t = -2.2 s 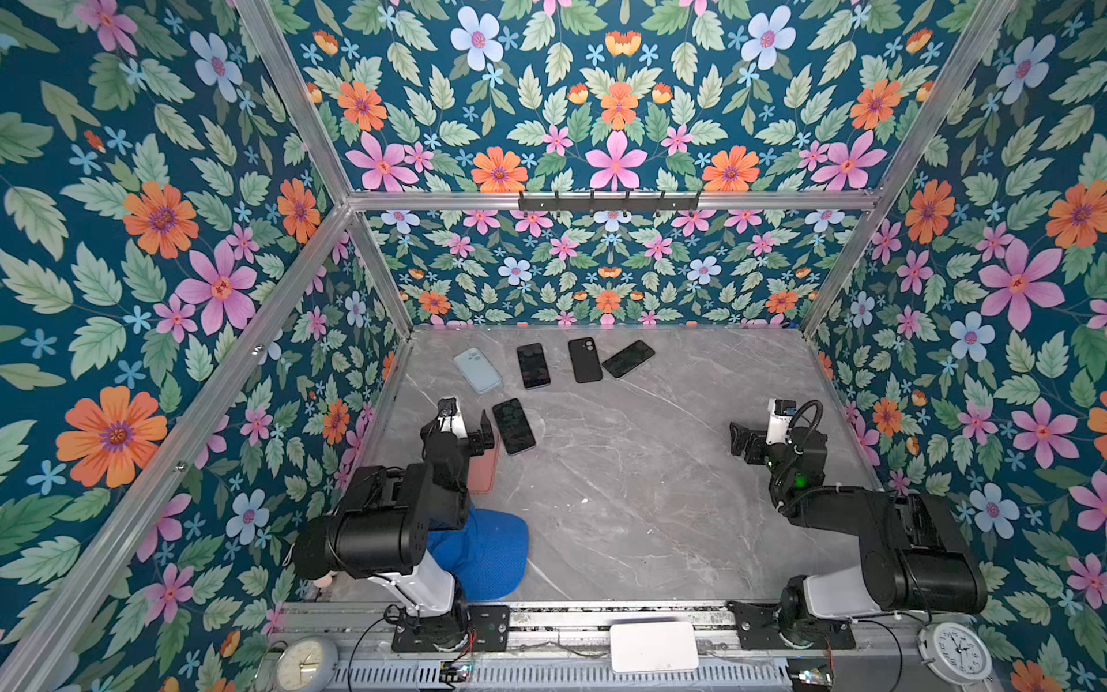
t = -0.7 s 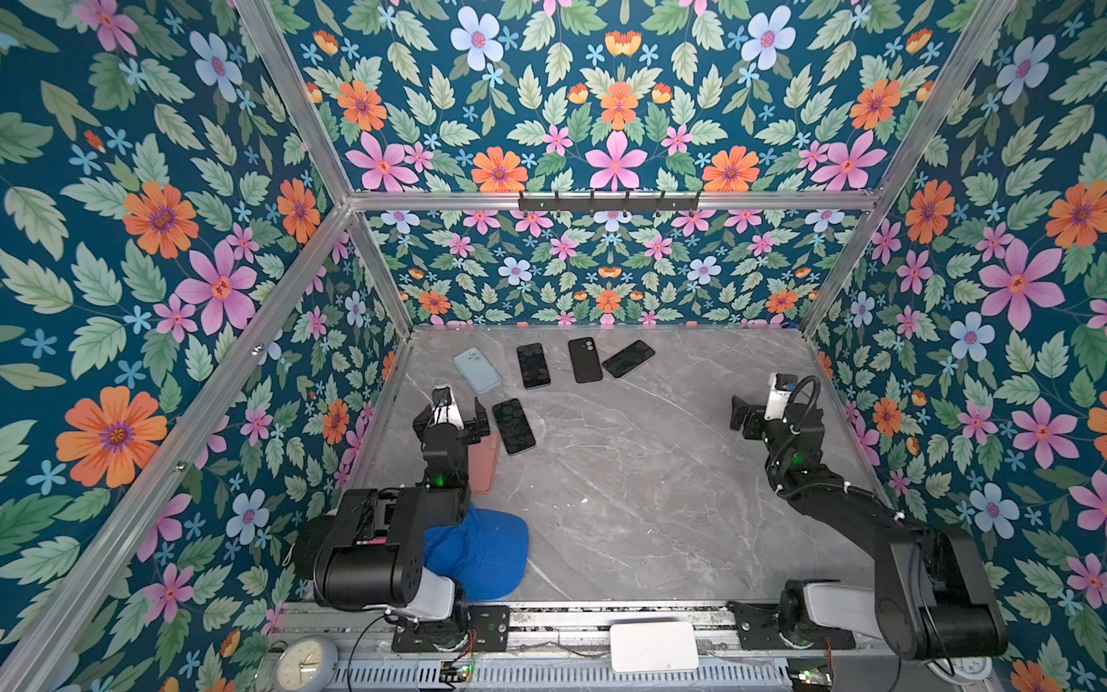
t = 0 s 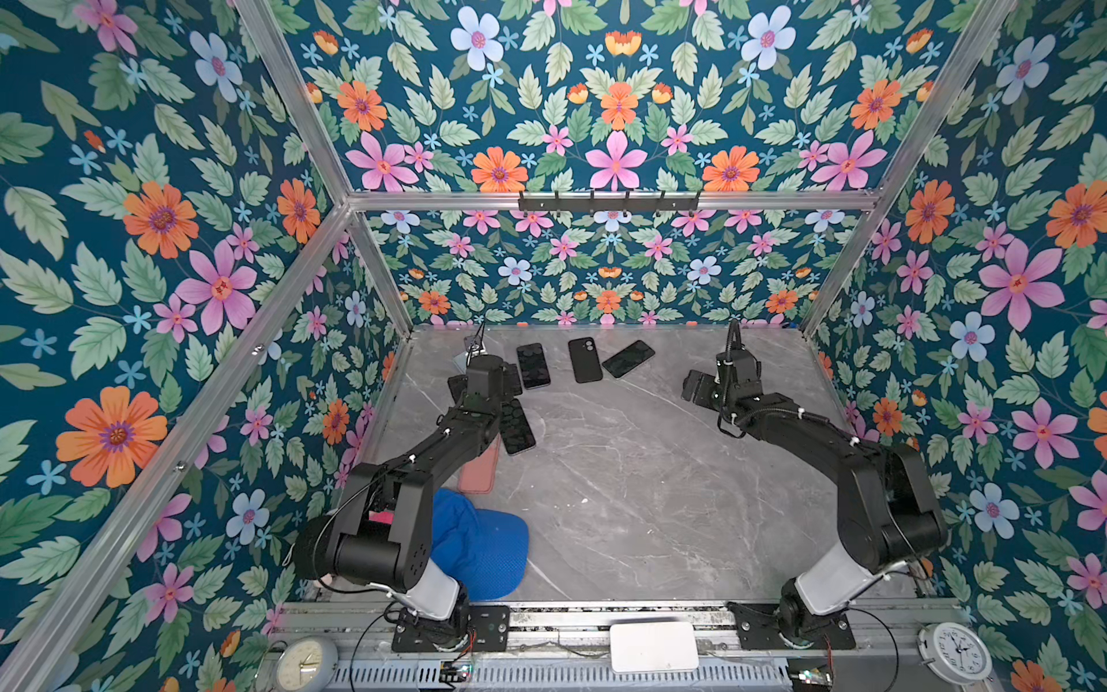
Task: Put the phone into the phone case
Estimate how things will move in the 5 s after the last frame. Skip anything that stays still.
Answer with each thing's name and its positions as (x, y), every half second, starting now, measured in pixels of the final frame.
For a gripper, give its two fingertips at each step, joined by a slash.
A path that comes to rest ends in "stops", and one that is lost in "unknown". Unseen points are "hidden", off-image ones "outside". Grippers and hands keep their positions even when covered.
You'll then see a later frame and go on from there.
left gripper: (457, 384)/(512, 374) (490, 364)/(532, 364) (500, 362)/(539, 363) (504, 364)/(542, 364) (507, 363)/(545, 363) (552, 347)/(570, 356) (599, 336)/(605, 352) (611, 336)/(616, 352) (611, 339)/(614, 357) (615, 345)/(615, 363) (621, 349)/(617, 366)
right gripper: (688, 386)/(732, 384) (643, 368)/(678, 371) (622, 361)/(657, 369) (609, 364)/(644, 372) (608, 363)/(640, 372) (623, 356)/(649, 372) (638, 350)/(658, 372) (644, 351)/(662, 375) stops

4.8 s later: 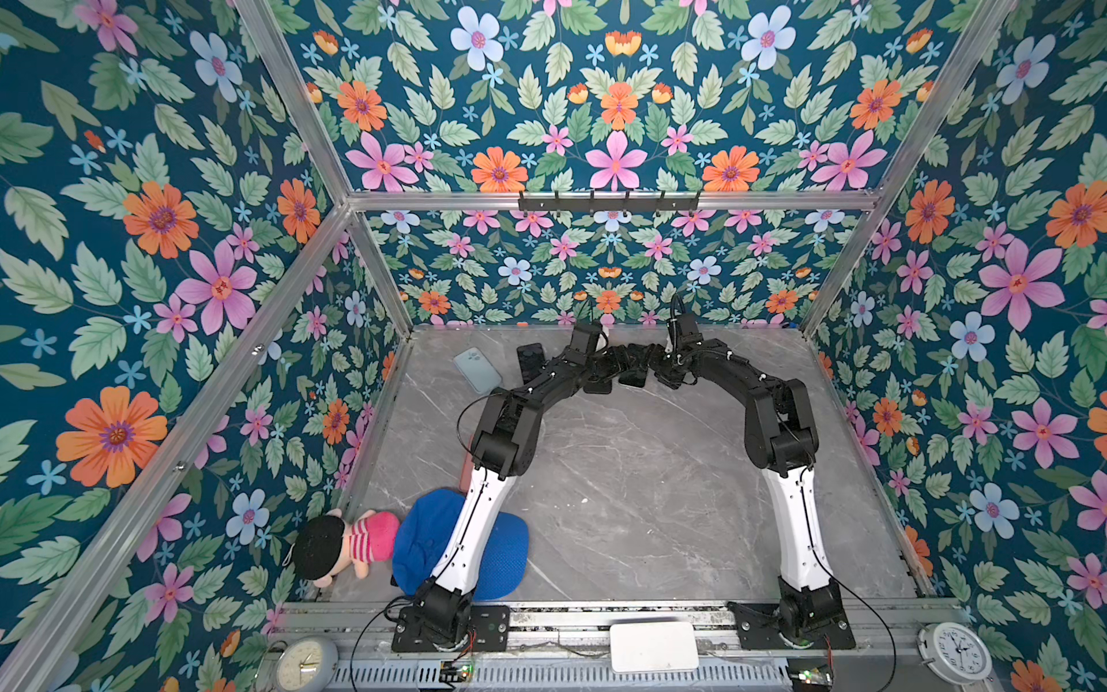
black phone case: (598, 372) (598, 372) (598, 372) (598, 372) (598, 372) (598, 372) (598, 373) (598, 375) (595, 388) (595, 412) (604, 422)
black smartphone: (635, 365) (637, 365) (637, 365) (637, 365) (639, 372) (642, 382) (643, 388) (644, 392) (647, 399) (649, 414) (651, 423)
left gripper: (623, 351)/(619, 368) (617, 346)/(614, 363) (588, 351)/(586, 370) (578, 355)/(578, 374) (579, 359)/(579, 378) (586, 358)/(585, 377) (590, 359)/(587, 379) (589, 366)/(586, 386) (586, 381)/(583, 402) (589, 406)/(585, 428) (599, 414)/(595, 437)
right gripper: (649, 353)/(664, 377) (643, 355)/(662, 375) (623, 358)/(654, 372) (619, 363)/(650, 375) (624, 369)/(655, 378) (627, 378)/(658, 387) (629, 386)/(660, 395) (630, 392)/(661, 401) (634, 401)/(663, 411) (638, 414)/(665, 426) (641, 423)/(667, 437)

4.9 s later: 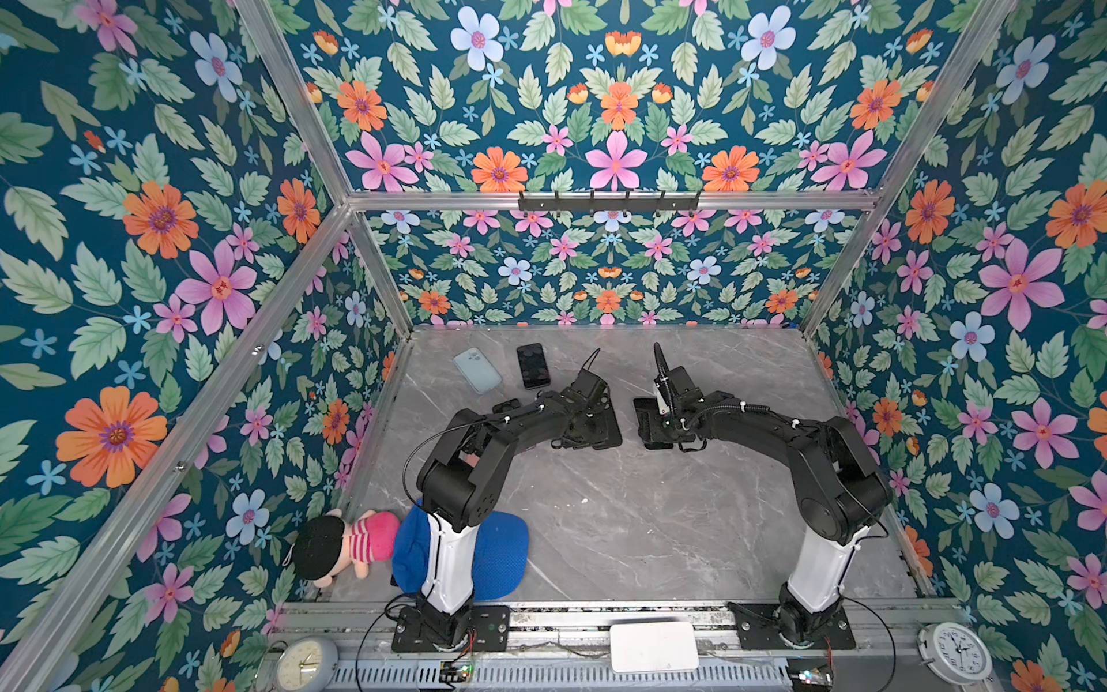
black smartphone: (652, 422) (647, 425) (638, 431) (633, 431) (631, 431) (630, 431) (628, 432) (624, 436) (621, 422) (618, 412) (617, 405)
left gripper: (600, 415)/(595, 438) (596, 408)/(594, 432) (598, 396)/(593, 417) (607, 398)/(602, 415) (607, 398)/(602, 415) (607, 398)/(600, 415) (605, 396)/(598, 417) (604, 396)/(595, 417) (600, 396)/(588, 417) (594, 392)/(585, 413) (592, 386)/(583, 407)
right gripper: (642, 422)/(668, 436) (636, 425)/(662, 439) (631, 426)/(656, 445) (628, 426)/(652, 446) (626, 426)/(650, 446) (624, 426)/(649, 446) (623, 427)/(647, 448) (624, 427)/(643, 448) (631, 420)/(638, 443) stops

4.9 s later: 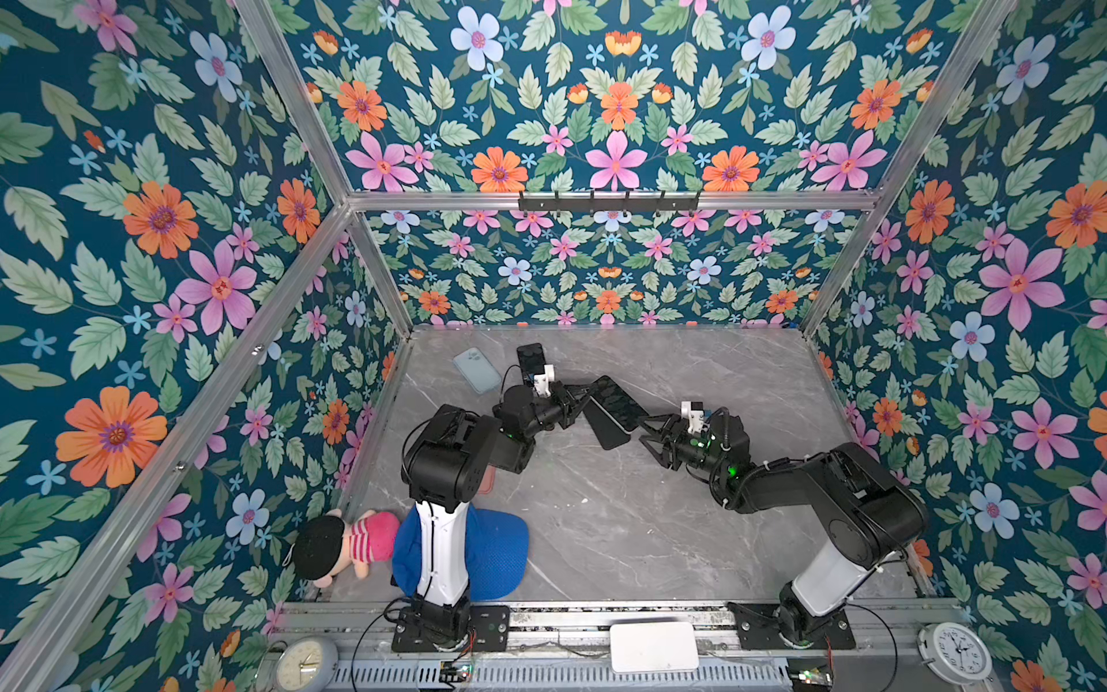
black smartphone: (617, 405) (617, 405) (617, 405) (620, 405) (626, 405) (640, 407) (644, 414) (645, 419) (643, 419) stops
left gripper: (592, 386)/(583, 407) (592, 388)/(583, 407) (592, 388)/(583, 407) (594, 385)/(586, 404) (595, 381)/(587, 399) (588, 375)/(581, 389) (597, 388)/(587, 398) (597, 393)/(587, 401) (594, 395)/(585, 404) (591, 400)/(583, 412) (590, 410)/(583, 423)
right gripper: (642, 420)/(642, 438) (638, 420)/(642, 429) (640, 420)/(642, 427) (644, 418)/(646, 425) (650, 416)/(651, 423) (662, 415)/(664, 422) (667, 423)/(668, 430) stops

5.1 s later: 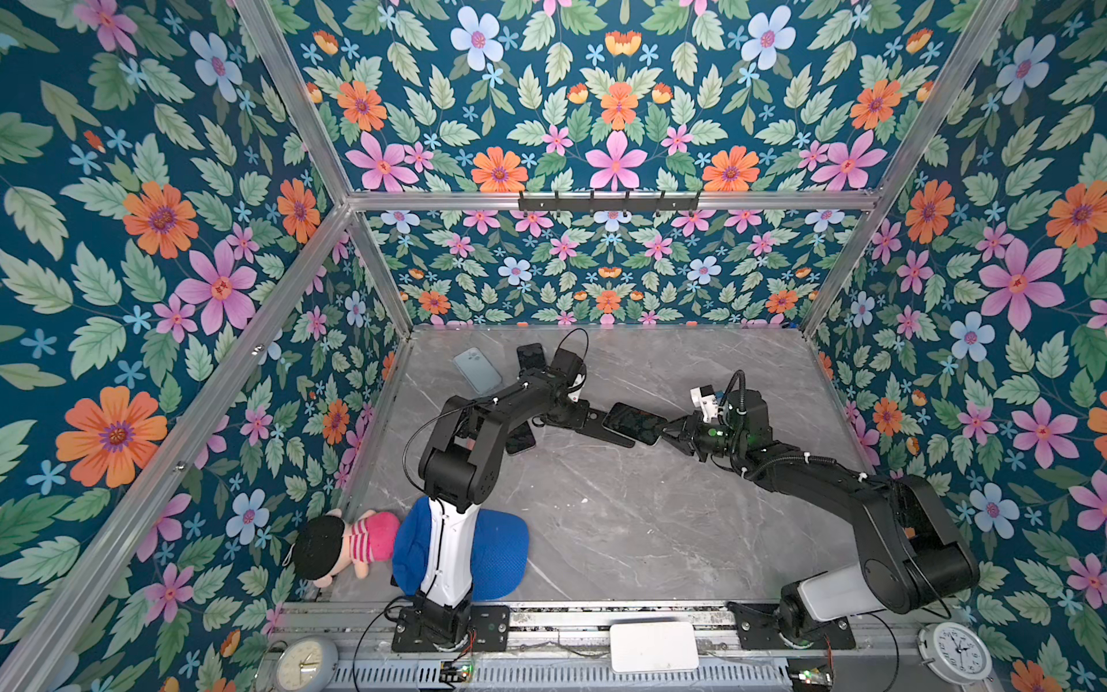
black smartphone: (635, 424) (626, 430) (616, 433) (611, 434) (609, 434) stops
right gripper: (661, 426)/(661, 432) (651, 428)/(651, 437) (642, 429)/(642, 438) (637, 431)/(637, 439) (637, 429)/(637, 438) (635, 427)/(635, 438) (633, 428)/(633, 438) (632, 430)/(635, 442) stops

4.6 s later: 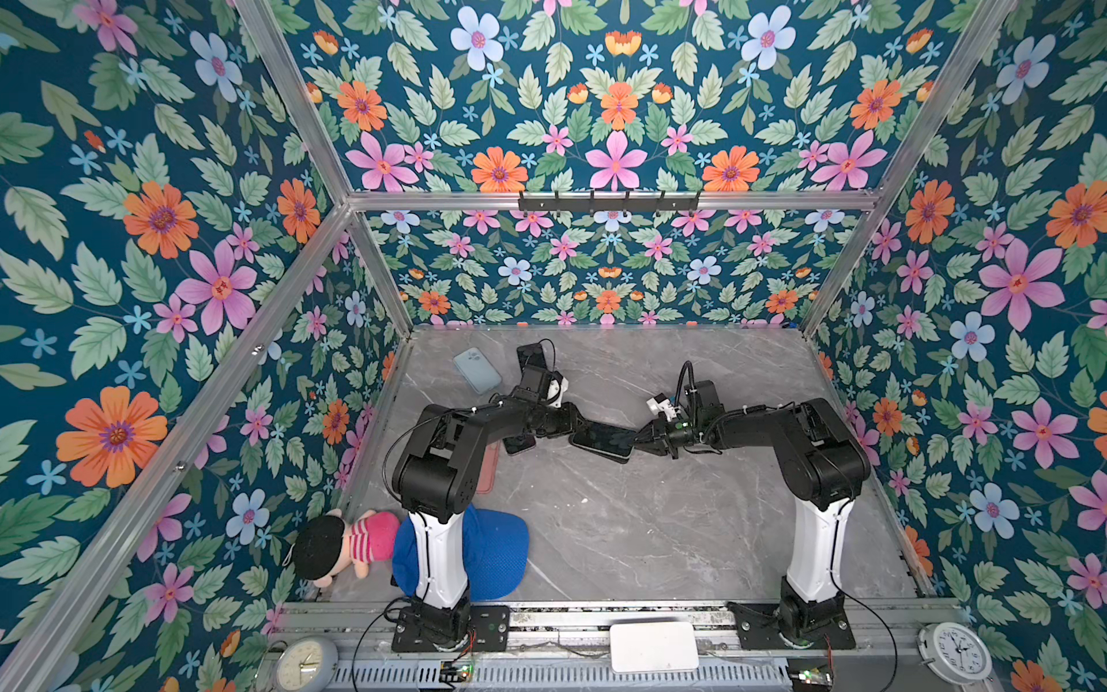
right gripper: (631, 432)/(635, 446) (630, 434)/(634, 448) (628, 436)/(633, 449) (630, 437)/(637, 452) (632, 438)/(641, 455) (634, 439)/(646, 458) (632, 442)/(645, 462) stops

